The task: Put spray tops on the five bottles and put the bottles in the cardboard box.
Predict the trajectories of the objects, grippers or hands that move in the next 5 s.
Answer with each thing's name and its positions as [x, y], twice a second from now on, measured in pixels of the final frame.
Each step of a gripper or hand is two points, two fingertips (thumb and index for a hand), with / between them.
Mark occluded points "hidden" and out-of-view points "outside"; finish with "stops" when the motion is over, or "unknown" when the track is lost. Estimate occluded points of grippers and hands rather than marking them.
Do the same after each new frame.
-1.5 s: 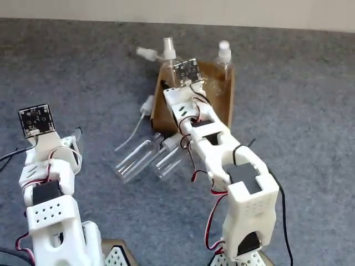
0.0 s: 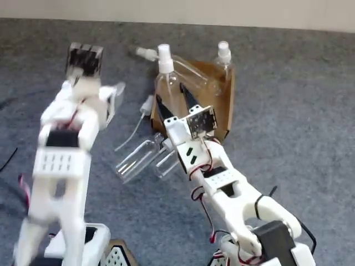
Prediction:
clear bottle with white spray top: [169, 85] [172, 88] [175, 90] [185, 86] [240, 65] [272, 90] [278, 107] [267, 120] [270, 122] hidden hidden
left gripper: [100, 86]/[122, 85] [123, 82]/[145, 81] [145, 77]/[168, 77] [133, 74]/[156, 74] [102, 93]/[126, 96] [100, 83]/[126, 85] [104, 74]/[129, 74] [111, 66]/[136, 64] [84, 71]/[109, 68] [53, 79]/[77, 74] [41, 92]/[65, 87]
right gripper: [157, 96]/[181, 84] [160, 101]/[184, 90] [164, 107]/[187, 96] [172, 100]/[196, 90] [220, 76]/[250, 73] [254, 98]/[279, 102] [262, 112]/[287, 115] [255, 121]/[279, 119] [263, 118]/[300, 113] [256, 117]/[288, 108] [229, 106]/[256, 95]

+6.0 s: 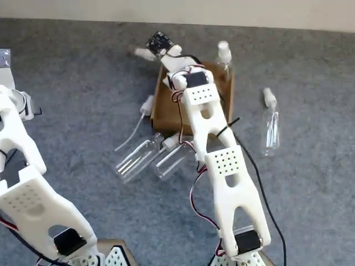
clear plastic bottle: hidden hidden [162, 68] [135, 67] [139, 73] [216, 69] [262, 90] [288, 128] hidden hidden hidden
white spray top with tube: [156, 58] [144, 55] [127, 48] [94, 29] [108, 21] [104, 28] [105, 30] [110, 30] stops
left gripper: [18, 119]/[41, 112] [16, 115]/[39, 108] [14, 107]/[38, 100] [24, 80]/[50, 72] [84, 54]/[112, 50] [67, 62]/[99, 60] [59, 74]/[90, 72] [58, 89]/[85, 86] [77, 130]/[100, 129] [82, 148]/[106, 148] [83, 152]/[107, 152]
right gripper: [175, 83]/[190, 69] [165, 81]/[180, 66] [151, 78]/[167, 62] [124, 74]/[145, 57] [132, 86]/[155, 66] [205, 82]/[230, 68] [251, 100]/[275, 94] [279, 132]/[300, 135] [257, 134]/[285, 136] [252, 134]/[282, 137] [261, 149]/[307, 159]

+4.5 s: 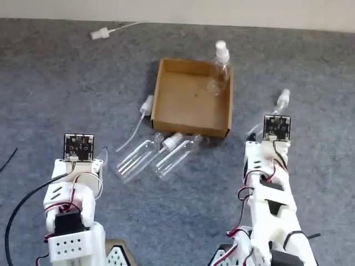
white spray top with tube: [110, 30] [110, 30] [110, 30] [110, 30] [110, 30] [110, 30] [103, 35] [96, 74] [181, 172] [194, 223] [196, 219]
left gripper: [82, 148]/[106, 148] [83, 152]/[107, 152] [88, 185]/[113, 187] stops
right gripper: [252, 134]/[282, 137] [261, 149]/[307, 159] [259, 152]/[300, 160] [254, 158]/[288, 162] [263, 167]/[291, 174] [263, 192]/[287, 198] stops
human hand: outside outside outside outside outside [73, 89]/[63, 71] [100, 64]/[96, 50] [78, 91]/[74, 84] [159, 154]/[155, 144] outside outside

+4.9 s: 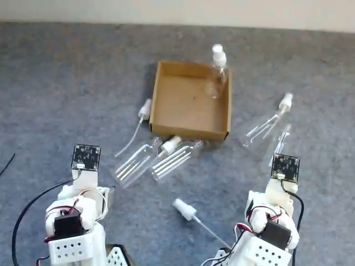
left gripper: [89, 186]/[114, 188] [89, 186]/[114, 188] [89, 186]/[114, 188] [89, 186]/[114, 188] [89, 186]/[114, 188] [92, 186]/[117, 189] [92, 181]/[117, 184] [93, 177]/[114, 190] [86, 177]/[110, 188] [68, 173]/[97, 184] [50, 168]/[83, 180]
right gripper: [263, 192]/[287, 198] [263, 192]/[287, 198] [263, 192]/[287, 198] [263, 192]/[287, 198] [261, 192]/[285, 198] [250, 190]/[275, 193] [245, 176]/[270, 172] [262, 146]/[290, 149] [240, 142]/[268, 135] [255, 140]/[281, 138] [270, 137]/[294, 141]

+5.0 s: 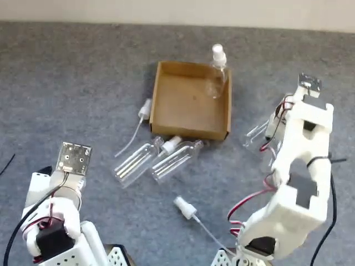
clear plastic bottle: [278, 147] [282, 149] [294, 153] [299, 155] stops
white spray top with tube: [196, 219] [196, 219] [196, 219] [196, 219] [196, 219] [196, 219] [185, 189] [122, 136] [83, 136] [92, 125] [87, 124]
left gripper: [50, 168]/[83, 180] [55, 161]/[87, 173] [80, 128]/[105, 140] [115, 132]/[133, 148] [166, 196]/[166, 218] [182, 202]/[177, 213] [158, 183]/[156, 192] [99, 147]/[105, 153] [81, 137]/[95, 140] [100, 114]/[120, 126] [87, 113]/[93, 131]
right gripper: [270, 137]/[294, 141] [274, 142]/[298, 144] [285, 154]/[309, 148] [290, 159]/[314, 150] [290, 159]/[314, 150] [290, 159]/[314, 150] [290, 159]/[314, 150] [289, 160]/[313, 150] stops

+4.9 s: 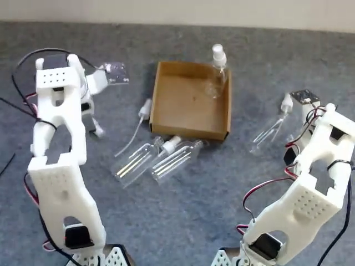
clear plastic bottle: [298, 155] [298, 155] [299, 156] hidden hidden hidden [307, 122] [282, 122] [242, 122] [201, 122] [201, 124]
white spray top with tube: [90, 123] [75, 128] [76, 129] [89, 130] [94, 130] [95, 130] [94, 122] [114, 100] [148, 72] [181, 43] [191, 55]
left gripper: [87, 112]/[92, 131] [90, 116]/[95, 131] [92, 117]/[99, 126] [94, 113]/[104, 118] [98, 112]/[109, 118] [99, 112]/[110, 118] [97, 106]/[107, 111] [114, 80]/[127, 85] [145, 44]/[162, 49] [175, 8]/[196, 13] [187, 23]/[206, 29]
right gripper: [287, 161]/[312, 151] [287, 161]/[312, 151] [288, 162]/[313, 153] [292, 161]/[320, 160] [295, 152]/[321, 156] [292, 154]/[318, 158] [293, 135]/[318, 139] [270, 119]/[293, 120] [227, 116]/[251, 113] [184, 114]/[209, 105] [183, 114]/[209, 105]

